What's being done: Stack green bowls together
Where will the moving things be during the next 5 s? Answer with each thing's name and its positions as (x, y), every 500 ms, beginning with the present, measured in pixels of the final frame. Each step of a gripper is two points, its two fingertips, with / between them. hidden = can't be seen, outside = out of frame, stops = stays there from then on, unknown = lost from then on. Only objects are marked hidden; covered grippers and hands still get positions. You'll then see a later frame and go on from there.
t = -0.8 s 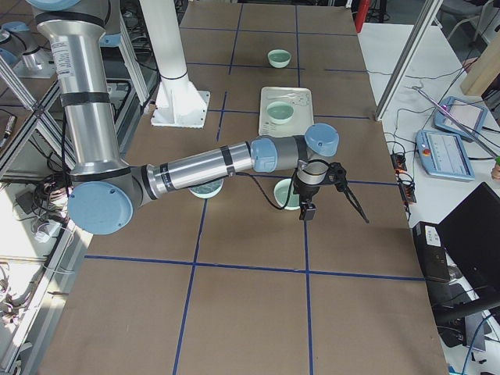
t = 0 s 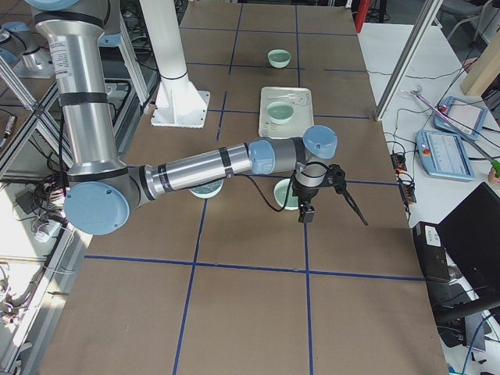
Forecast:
green bowl: (279, 59) (279, 59) (279, 59) (279, 59) (279, 59) (279, 59) (285, 60) (292, 61) (292, 67) (288, 77) (285, 86)
right gripper: (305, 223)/(305, 219) (304, 222)/(305, 218) (303, 220)/(303, 216) (301, 217)/(302, 213) (300, 217)/(301, 212) (299, 216)/(299, 212) (299, 216)/(300, 211) (299, 216)/(300, 211) (299, 215)/(300, 210) (299, 213)/(299, 208) (299, 211)/(299, 207)
left gripper: outside outside (281, 25)/(281, 23) (282, 38)/(282, 36) (281, 47)/(281, 44) (281, 56)/(281, 52) (286, 56)/(286, 53) (292, 56)/(292, 53) (291, 62)/(291, 59) (288, 71)/(288, 69) (284, 81)/(284, 79)

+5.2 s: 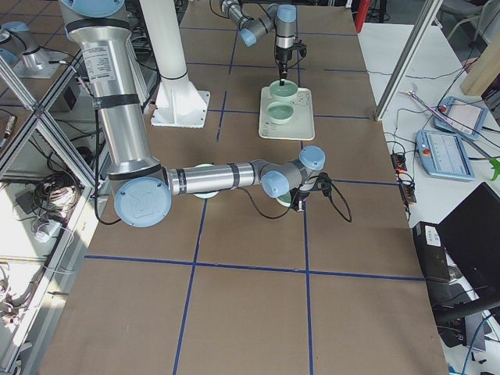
green bowl: (284, 91) (283, 101) (282, 107) stops
green bowl: (289, 193) (291, 177) (297, 154) (301, 127) (284, 104) (283, 105) stops
right gripper: (298, 210)/(298, 206) (300, 194)/(300, 191) (302, 172)/(302, 168) (301, 145)/(301, 141) (287, 119)/(287, 116) (283, 119)/(284, 115) (280, 118)/(280, 114) (280, 119)/(281, 116) (292, 139)/(293, 135) (303, 173)/(304, 168) (305, 199)/(306, 195)
left gripper: (282, 85)/(282, 83) (282, 93)/(282, 91) (284, 93)/(284, 91) (287, 82)/(287, 80) (295, 51)/(295, 49) (296, 49)/(296, 46) (297, 46)/(297, 44) (298, 43)/(298, 40) (299, 30)/(299, 28) (298, 16)/(298, 14) outside

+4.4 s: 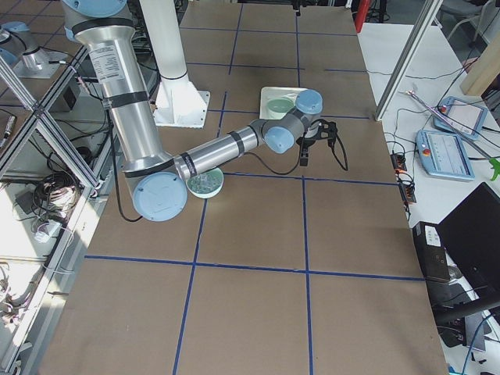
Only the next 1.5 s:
right gripper: (303, 166)/(304, 162) (305, 193)/(305, 188) (306, 219)/(307, 215) (308, 245)/(308, 241)

